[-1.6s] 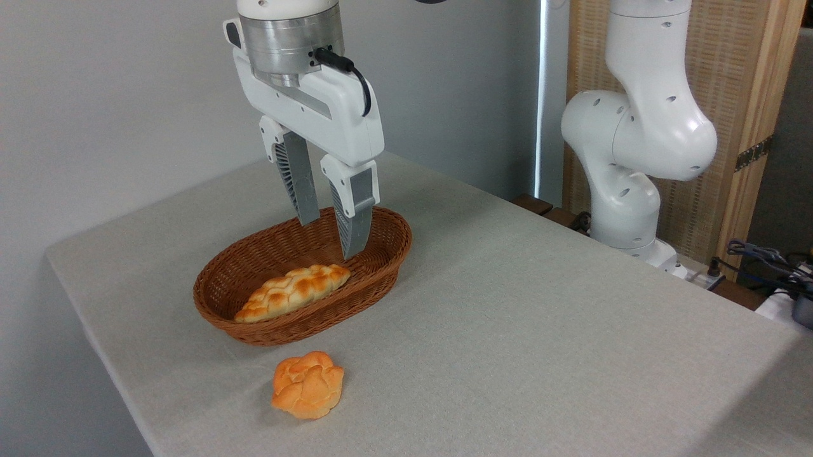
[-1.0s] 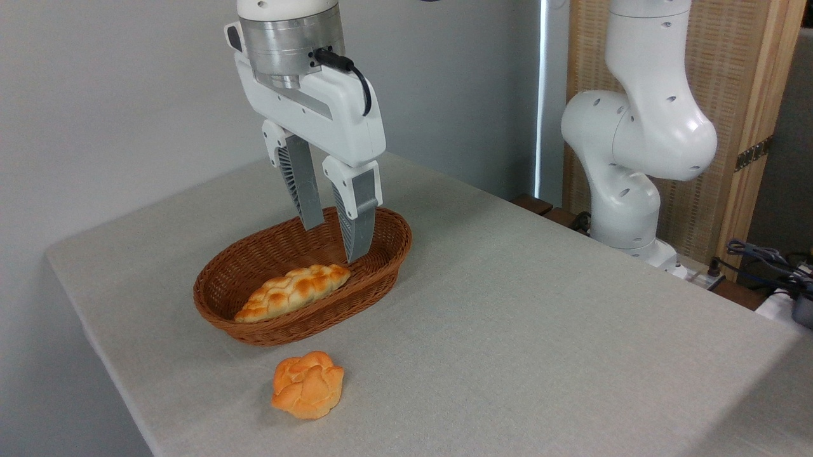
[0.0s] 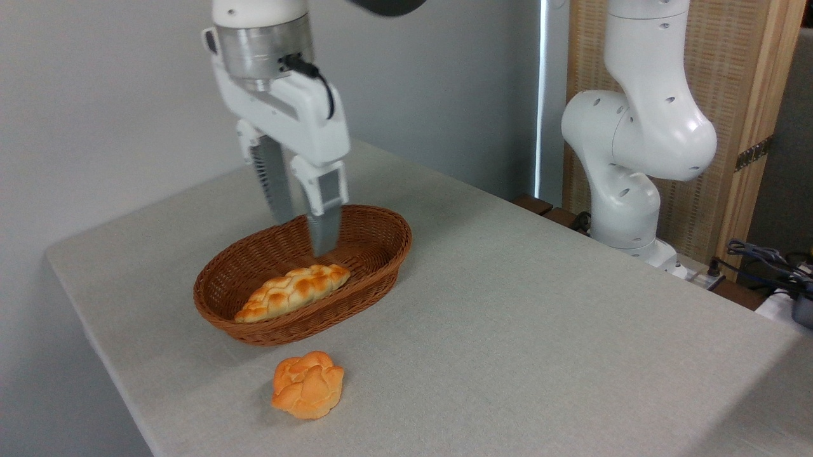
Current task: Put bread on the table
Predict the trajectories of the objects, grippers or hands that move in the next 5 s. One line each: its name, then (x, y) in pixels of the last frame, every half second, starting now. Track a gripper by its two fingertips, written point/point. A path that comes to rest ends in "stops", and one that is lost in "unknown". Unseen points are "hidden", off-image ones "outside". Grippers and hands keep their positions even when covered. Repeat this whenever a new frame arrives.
long braided bread loaf: (292, 293) (293, 293) (293, 293) (293, 291) (292, 290) (292, 291) (292, 290) (285, 277) (284, 260) (327, 255) (384, 274)
robot gripper: (285, 222)/(321, 255) (281, 243)/(315, 274) (277, 264)/(308, 293) (280, 279)/(306, 308) (283, 284)/(308, 313) (283, 284)/(308, 313) (285, 287)/(305, 311) (282, 276)/(296, 292) (282, 255)/(294, 269) (324, 253)/(336, 265) (377, 269)/(392, 281)

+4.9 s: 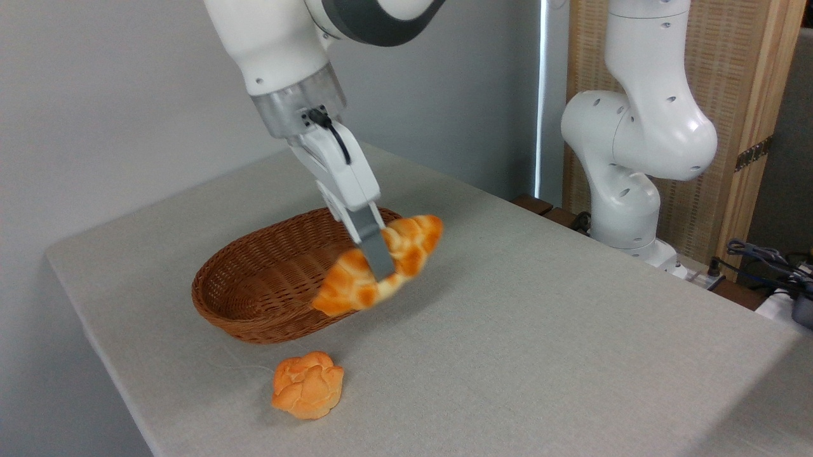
long braided bread loaf: (377, 267) (410, 302) (442, 337) (510, 411) (520, 420) stops
robot gripper: (372, 267)/(386, 278) (398, 278)/(414, 292) (423, 289)/(443, 307) (424, 286)/(447, 310) (385, 266)/(414, 291) (305, 226)/(343, 255) (287, 217)/(325, 248) (295, 227)/(338, 259) (299, 222)/(342, 253) (302, 216)/(347, 248) (313, 223)/(352, 254)

